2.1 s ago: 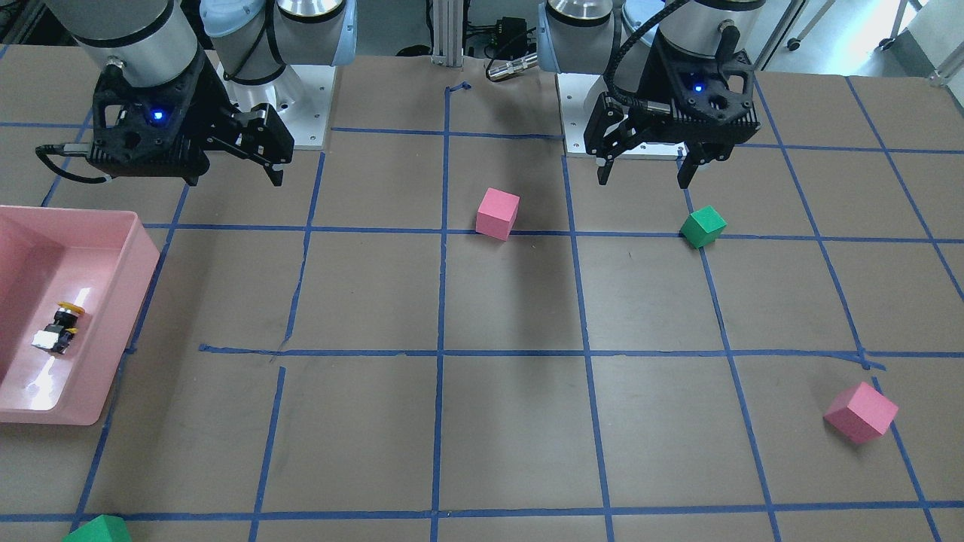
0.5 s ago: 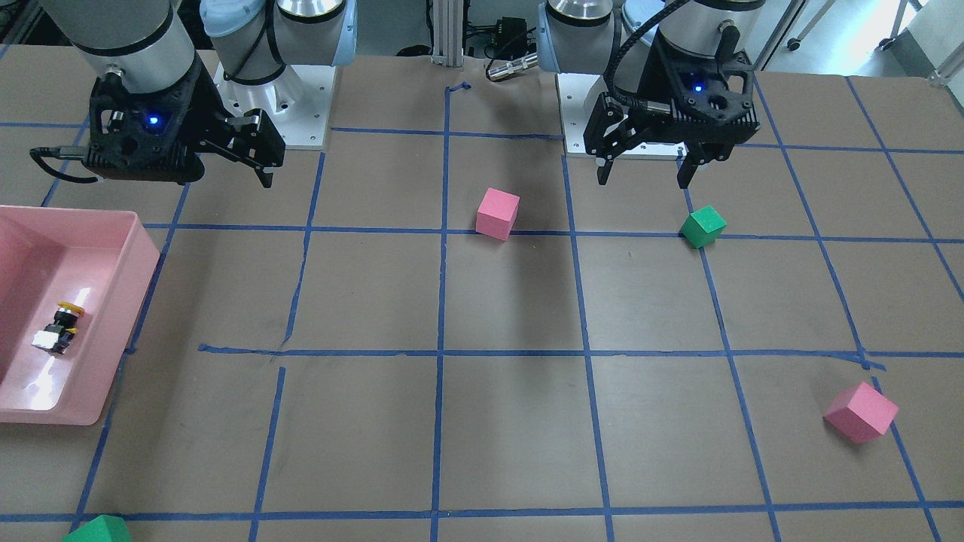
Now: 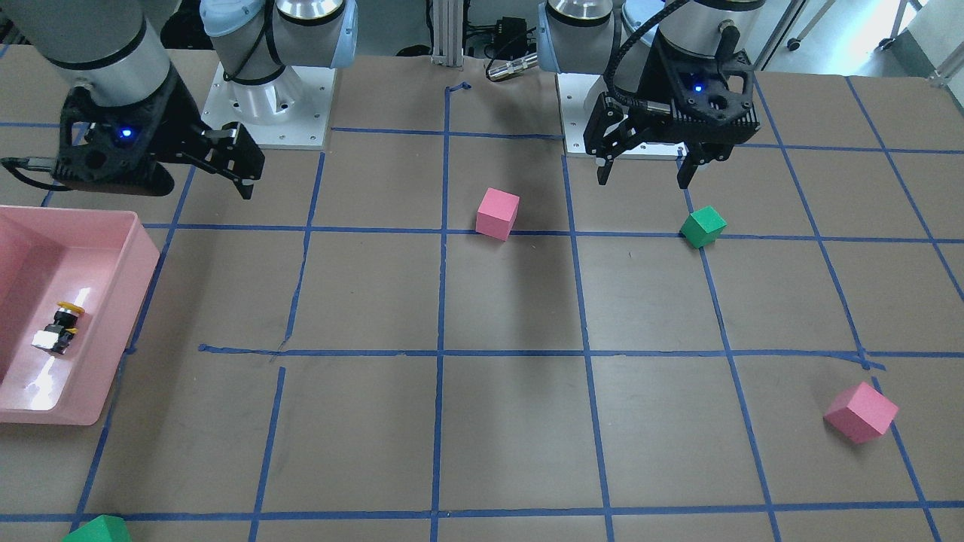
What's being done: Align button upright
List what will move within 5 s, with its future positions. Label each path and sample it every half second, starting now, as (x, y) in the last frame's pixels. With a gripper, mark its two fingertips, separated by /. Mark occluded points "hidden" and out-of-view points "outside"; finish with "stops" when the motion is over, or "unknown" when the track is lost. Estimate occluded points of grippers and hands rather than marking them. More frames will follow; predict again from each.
black push button with yellow cap: (59, 330) (59, 330) (59, 330) (59, 330) (59, 330) (59, 330) (58, 331) (57, 331) (32, 326) (10, 322) (14, 328)
robot's right gripper: (234, 198)/(157, 191) (131, 253)/(56, 243) (53, 286)/outside (46, 310)/outside (66, 327)/(8, 316) (83, 330)/(27, 320) (89, 331)/(37, 322) (86, 330)/(57, 325) (61, 329)/(36, 324) (13, 309)/outside (79, 329)/(46, 327)

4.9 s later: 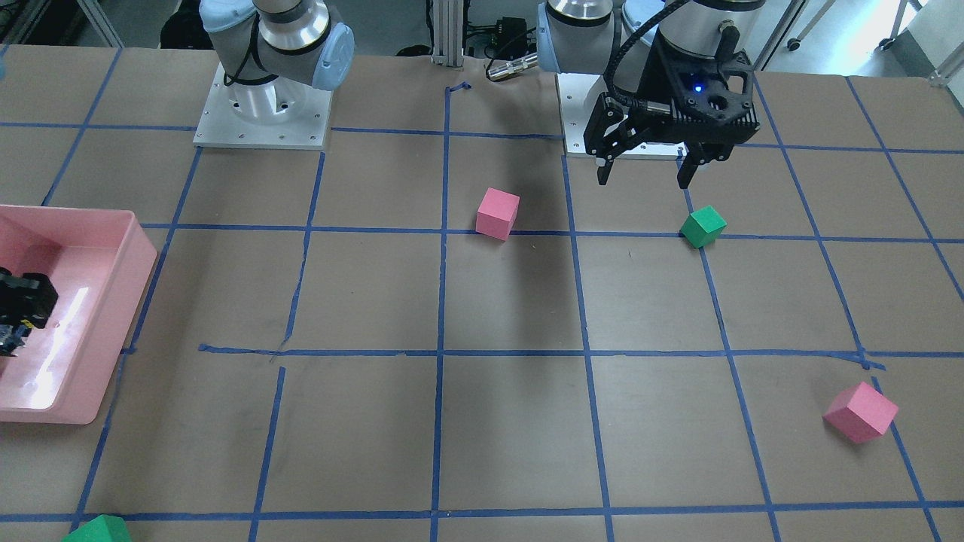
black push button with yellow cap: (14, 328) hidden hidden hidden hidden hidden hidden hidden hidden hidden (453, 402)
robot's left gripper: (680, 178)/(604, 178) (679, 178)/(604, 178) (679, 178)/(604, 178) (679, 178)/(604, 178) (679, 178)/(604, 178) (679, 178)/(604, 178) (680, 178)/(604, 178) (679, 178)/(604, 179) (677, 179)/(602, 179) (664, 193)/(593, 193) (611, 243)/(546, 250)
robot's right gripper: (56, 324)/(23, 322) (281, 367)/(251, 367) (410, 390)/(383, 390) (461, 393)/(436, 393) (470, 387)/(446, 389) (464, 386)/(441, 390) (468, 393)/(444, 397) (478, 387)/(430, 396) (433, 336)/(370, 344) (311, 258)/(238, 260) (255, 214)/(175, 210)

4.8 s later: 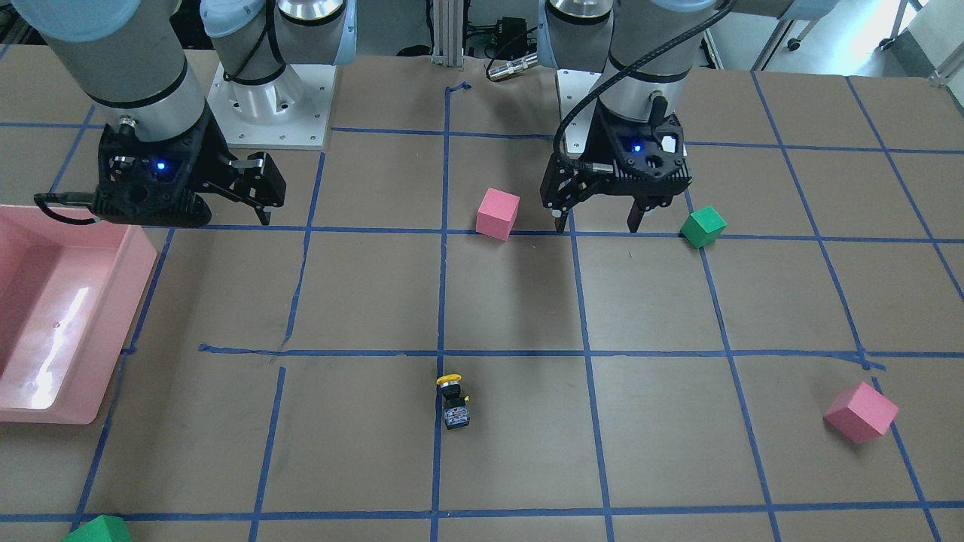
black push button with yellow cap: (453, 402) (453, 402) (453, 402) (453, 402) (453, 402) (453, 402) (453, 402) (453, 398) (452, 391) (463, 373) (470, 355)
robot's left gripper: (633, 221)/(565, 225) (582, 271)/(521, 280) (526, 302)/(469, 306) (496, 331)/(441, 333) (487, 361)/(435, 365) (487, 371)/(436, 378) (481, 380)/(438, 386) (471, 384)/(446, 388) (469, 378)/(443, 381) (485, 358)/(459, 362) (482, 324)/(456, 330)
robot's right gripper: (266, 219)/(188, 216) (254, 211)/(174, 207) (269, 204)/(192, 203) stops

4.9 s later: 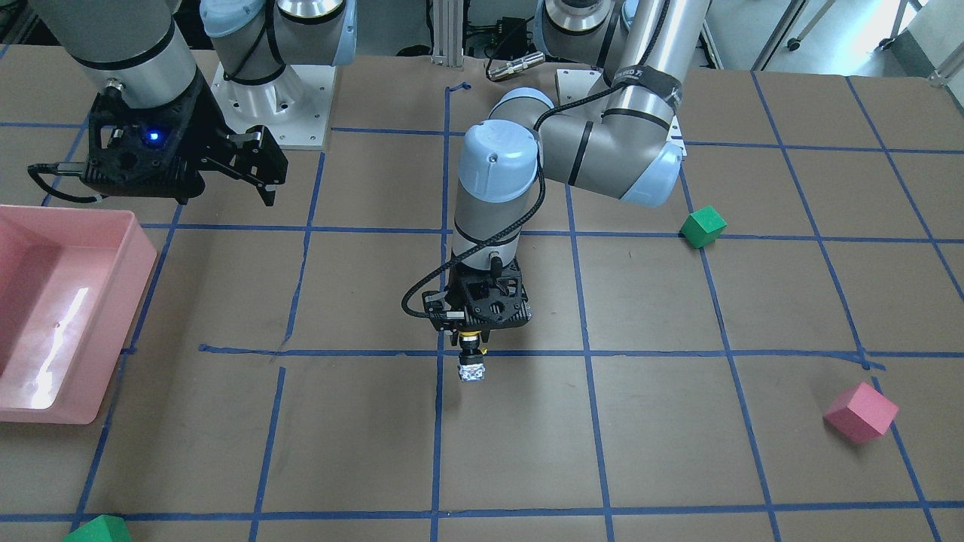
black push button with yellow cap: (471, 357) (459, 344) (446, 330) (437, 322) (437, 328) (437, 334) stops
robot's left gripper: (484, 328)/(457, 333) (453, 303)/(432, 316) (450, 297)/(433, 315) (440, 311)/(423, 329) (441, 314)/(425, 332) (450, 310)/(428, 332) (474, 304)/(434, 340) (557, 293)/(504, 312) (638, 240)/(570, 240) (665, 242)/(588, 228) (679, 217)/(600, 205)

